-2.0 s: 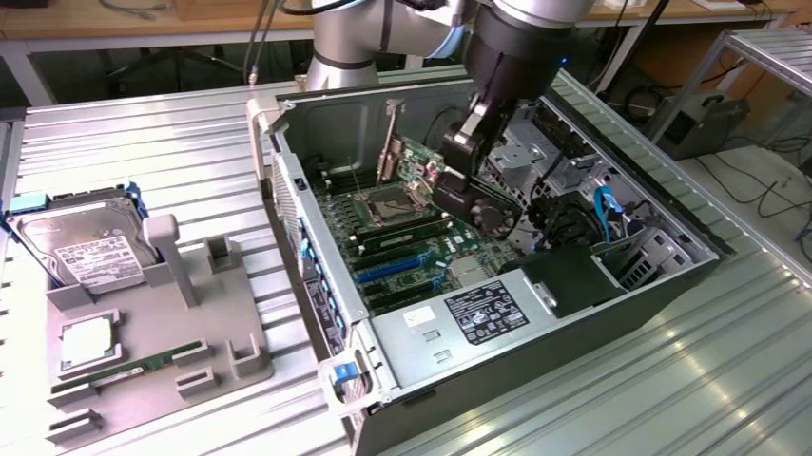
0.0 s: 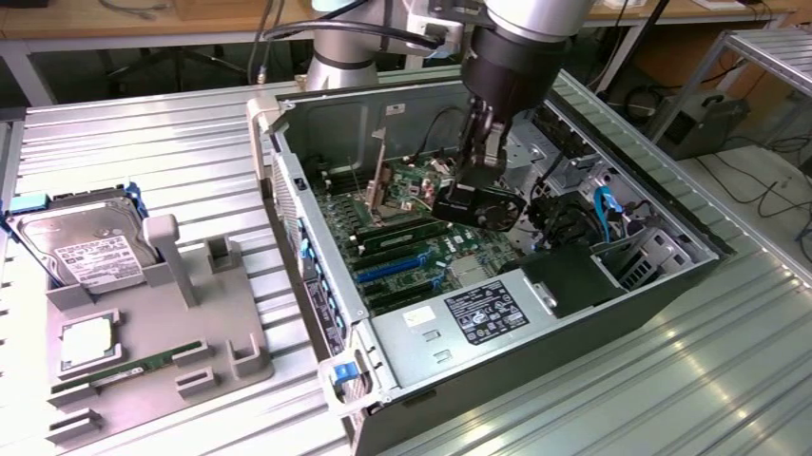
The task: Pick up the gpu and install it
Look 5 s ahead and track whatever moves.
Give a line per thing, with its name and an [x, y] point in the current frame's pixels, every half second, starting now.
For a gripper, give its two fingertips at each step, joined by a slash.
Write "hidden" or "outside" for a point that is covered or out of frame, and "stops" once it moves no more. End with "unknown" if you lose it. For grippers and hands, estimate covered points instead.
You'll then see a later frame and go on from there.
graphics card with black fan: [448, 196] [446, 199] [445, 202] [443, 206] [440, 207] [435, 208] [424, 214] [412, 224] [403, 231] [397, 235] [392, 238]
gripper: [460, 190]/[460, 200] [459, 192]/[461, 203] [458, 195]/[462, 206] [457, 197]/[462, 209] [454, 199]/[460, 210] [447, 198]/[453, 209] [434, 204]/[440, 214] [418, 216]/[423, 227] [412, 223]/[418, 234] [404, 228]/[410, 238] [402, 229]/[409, 239]

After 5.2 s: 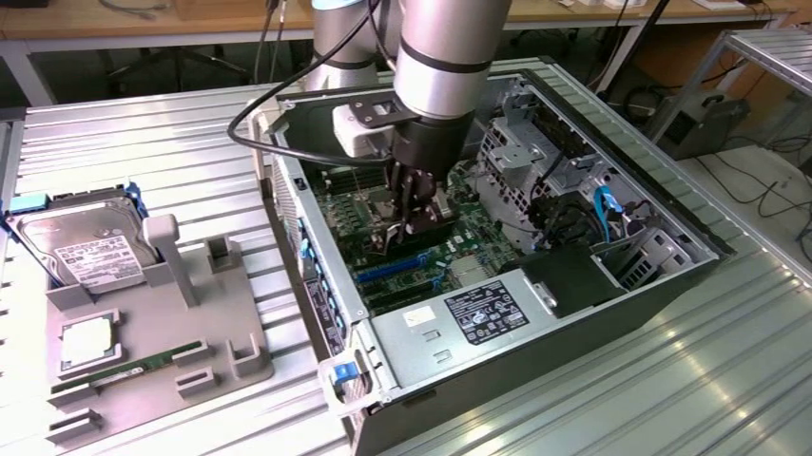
graphics card with black fan: [391, 238] [388, 241] [388, 246] [387, 250] [387, 251] stops

